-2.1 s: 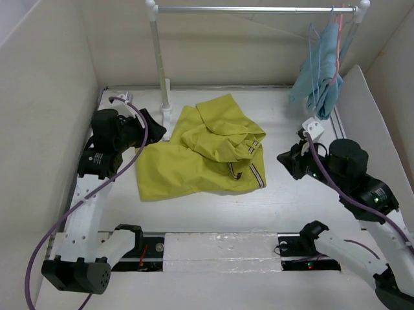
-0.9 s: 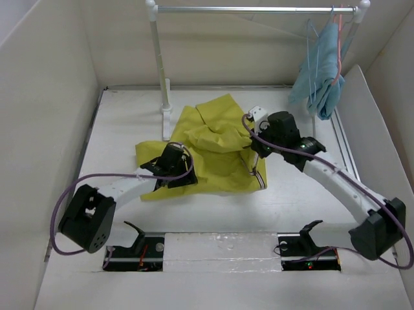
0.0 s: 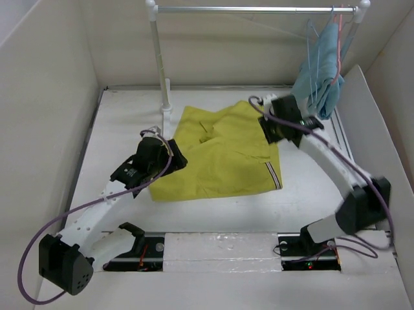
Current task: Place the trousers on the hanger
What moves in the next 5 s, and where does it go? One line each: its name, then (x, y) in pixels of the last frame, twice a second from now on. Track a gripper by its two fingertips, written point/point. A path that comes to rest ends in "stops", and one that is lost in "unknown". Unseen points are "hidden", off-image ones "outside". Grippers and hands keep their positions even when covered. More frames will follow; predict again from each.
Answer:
yellow-green trousers: (217, 155) (218, 154) (217, 147) (221, 137) (228, 148) (228, 149) (224, 150) (223, 156) (227, 164) stops
robot's left gripper: (168, 167)/(185, 161) (133, 183)/(143, 167) (150, 164)/(151, 163) (150, 125)/(169, 113) (142, 174)/(156, 159) (155, 152)/(156, 150) (133, 111)/(134, 110) (111, 151)/(118, 145) (118, 175)/(131, 160) (124, 187)/(135, 170) (124, 187)/(129, 177)
robot's right gripper: (270, 137)/(274, 135) (271, 184)/(287, 182) (272, 173)/(272, 173) (306, 144)/(306, 144) (313, 149)/(313, 149) (304, 163)/(304, 163) (304, 154)/(304, 154) (305, 173)/(305, 173) (318, 150)/(318, 150) (313, 141)/(313, 141) (306, 146)/(306, 146)

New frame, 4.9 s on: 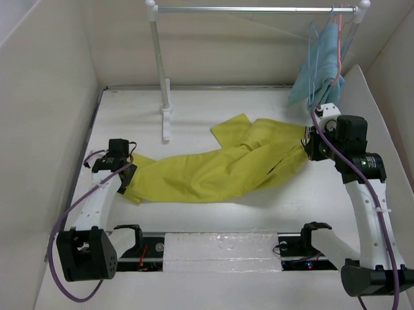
yellow-green trousers: (226, 164) (216, 148) (217, 151) (226, 170) (230, 181) (229, 182) (224, 181) (209, 176) (208, 178) (212, 183) (212, 183)
robot's left gripper: (123, 187)/(129, 175) (119, 145)/(119, 144) (89, 119)/(89, 118) (100, 154)/(116, 142) (189, 131)/(204, 127) (226, 128)/(236, 128) (228, 133)/(229, 133) (113, 103)/(114, 101) (108, 151)/(109, 149) (108, 130)/(109, 128) (112, 124)/(113, 123)
robot's right gripper: (306, 146)/(306, 146) (305, 145)/(305, 145) (304, 147)/(304, 147) (326, 166)/(326, 166) (339, 171)/(339, 171) (328, 176)/(328, 176) (326, 171)/(326, 171) (310, 178)/(310, 178) (299, 183)/(318, 179) (282, 168)/(299, 170) (287, 161)/(298, 164)

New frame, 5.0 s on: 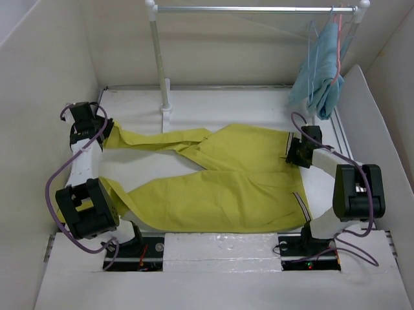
yellow-green trousers: (212, 183) (219, 180) (225, 173) (228, 167) (230, 164) (230, 164) (230, 164) (233, 160) (236, 158) (236, 160) (234, 161)
robot's left gripper: (112, 124)/(112, 123) (109, 123)/(110, 122) (103, 116)/(103, 114) (96, 106)/(100, 99) (106, 128)/(116, 115) (105, 177)/(116, 160) (114, 191)/(125, 177) (110, 145)/(110, 144) (103, 180)/(104, 179) (91, 176)/(91, 175) (83, 193)/(85, 177)
robot's right gripper: (288, 161)/(296, 164) (313, 157)/(313, 157) (329, 152)/(329, 152) (335, 144)/(344, 147) (306, 153)/(306, 153) (241, 187)/(246, 183) (242, 180)/(247, 175) (251, 177)/(256, 173) (257, 185)/(262, 181) (256, 183)/(256, 183) (192, 169)/(196, 161)

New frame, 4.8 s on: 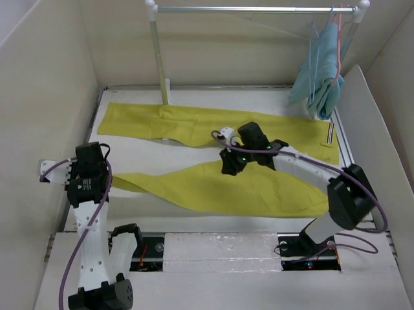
yellow-green trousers: (235, 160) (233, 163) (233, 161) (235, 157) (233, 158) (229, 160) (225, 164) stops
robot's left gripper: (83, 175)/(84, 173) (73, 185)/(75, 165) (105, 173)/(112, 158) (107, 175)/(117, 159) (115, 172)/(126, 160) (92, 179)/(98, 166) (113, 136)/(122, 122) (121, 131)/(123, 128) (116, 140)/(117, 139) (110, 131)/(111, 130) (157, 178)/(157, 177)
robot's right gripper: (221, 172)/(225, 167) (186, 176)/(189, 167) (192, 166)/(192, 166) (211, 180)/(214, 175) (216, 167)/(223, 155) (237, 161)/(246, 151) (258, 161)/(258, 161) (265, 162)/(276, 157) (315, 156)/(329, 161) (284, 148)/(289, 147) (231, 180)/(231, 180)

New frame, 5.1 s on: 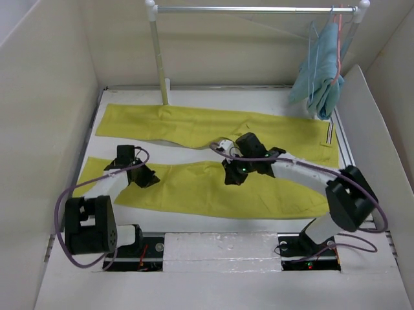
yellow-green trousers: (225, 164) (226, 158) (226, 158) (226, 158) (226, 158) (227, 158) (229, 160) (229, 160) (229, 160) (229, 160) (233, 149)
robot's left gripper: (158, 180)/(158, 179) (157, 161)/(157, 160) (103, 161)/(109, 151) (92, 192)/(94, 182) (87, 183)/(88, 178) (94, 171)/(94, 170) (102, 153)/(103, 152) (122, 144)/(122, 143) (119, 139)/(119, 138) (113, 140)/(113, 139) (101, 129)/(101, 128)
robot's right gripper: (226, 182)/(226, 182) (226, 165)/(226, 165) (223, 155)/(228, 149) (236, 181)/(240, 174) (243, 180)/(248, 174) (265, 172)/(273, 167) (298, 177)/(305, 178) (333, 194)/(343, 203) (334, 204)/(342, 215) (328, 207)/(328, 207) (351, 170)/(351, 170)

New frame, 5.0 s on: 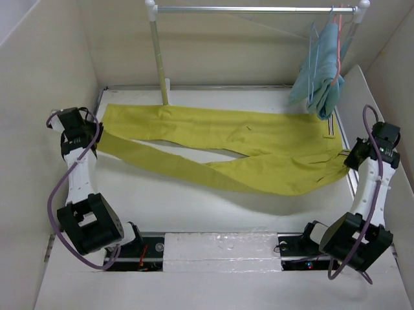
yellow-green trousers: (233, 148) (233, 136) (230, 130) (230, 129) (230, 129) (232, 134) (235, 142) (234, 159) stops
robot's left gripper: (100, 128)/(100, 127) (89, 110)/(90, 109) (109, 91)/(110, 89) (108, 104)/(116, 92) (116, 138)/(122, 127) (123, 134)/(124, 133) (120, 143)/(120, 142) (103, 158)/(111, 147) (98, 153)/(104, 142) (104, 139)/(105, 138) (86, 130)/(94, 119)
robot's right gripper: (351, 166)/(351, 166) (337, 126)/(337, 126) (324, 115)/(324, 115) (324, 109)/(335, 117) (321, 138)/(332, 147) (319, 147)/(319, 147) (335, 157)/(337, 159) (332, 156)/(342, 162) (274, 153)/(280, 152) (254, 164)/(260, 161) (254, 152)/(261, 149)

